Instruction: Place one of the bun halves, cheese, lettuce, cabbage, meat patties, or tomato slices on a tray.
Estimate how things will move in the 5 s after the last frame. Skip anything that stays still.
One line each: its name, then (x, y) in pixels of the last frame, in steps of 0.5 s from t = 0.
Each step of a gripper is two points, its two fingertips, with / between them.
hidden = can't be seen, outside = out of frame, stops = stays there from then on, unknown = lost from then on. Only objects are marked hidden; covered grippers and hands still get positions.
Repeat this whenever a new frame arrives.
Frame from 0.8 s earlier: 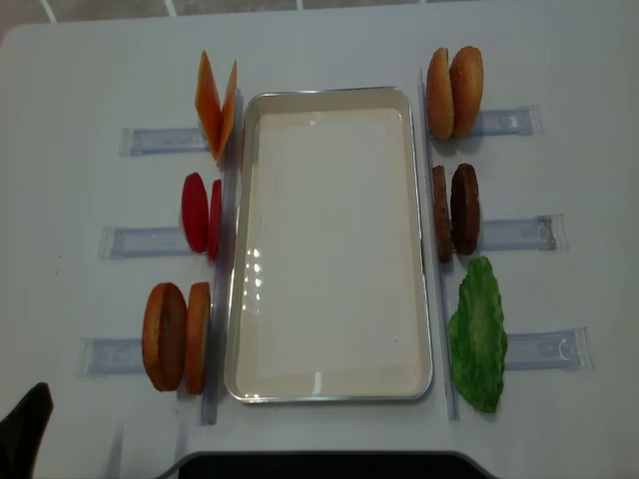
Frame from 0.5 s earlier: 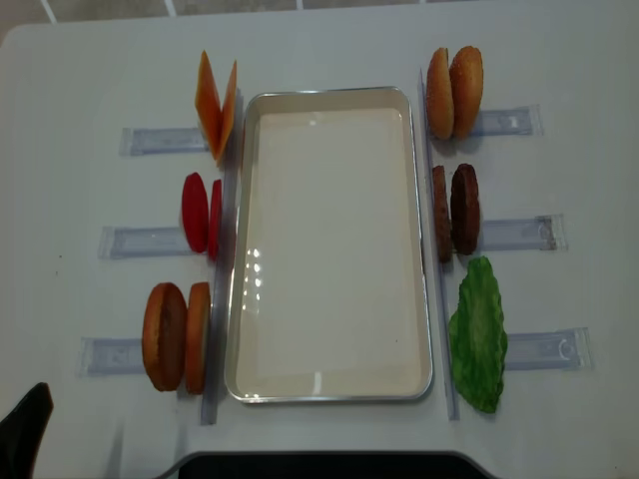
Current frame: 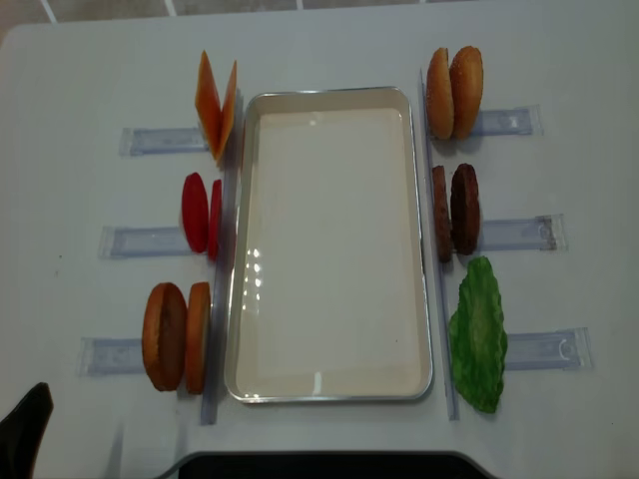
bun half with pale cut face: (198, 337) (198, 337) (198, 337) (198, 337) (198, 337) (197, 337) (198, 318) (229, 228) (292, 227) (351, 226) (342, 236)
black gripper: (45, 384)/(0, 391) (22, 378)/(2, 386) (72, 344)/(43, 354) (123, 311)/(84, 322) (173, 291)/(128, 303) (211, 312)/(171, 321) (205, 308)/(183, 308) (232, 218)/(209, 219) (292, 219)/(270, 220) (351, 220)/(330, 221) (320, 211)/(288, 213)

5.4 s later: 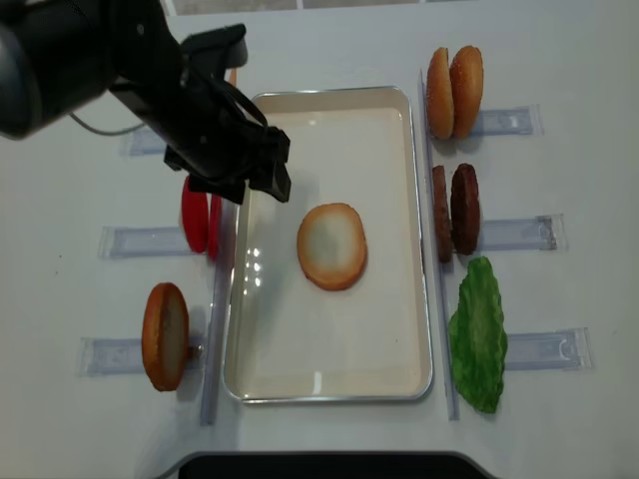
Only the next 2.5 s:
black gripper: (286, 201)/(240, 204) (185, 174)/(137, 174) (50, 162)/(0, 163) (35, 233)/(0, 236) (21, 304)/(0, 309) (7, 375)/(0, 382)

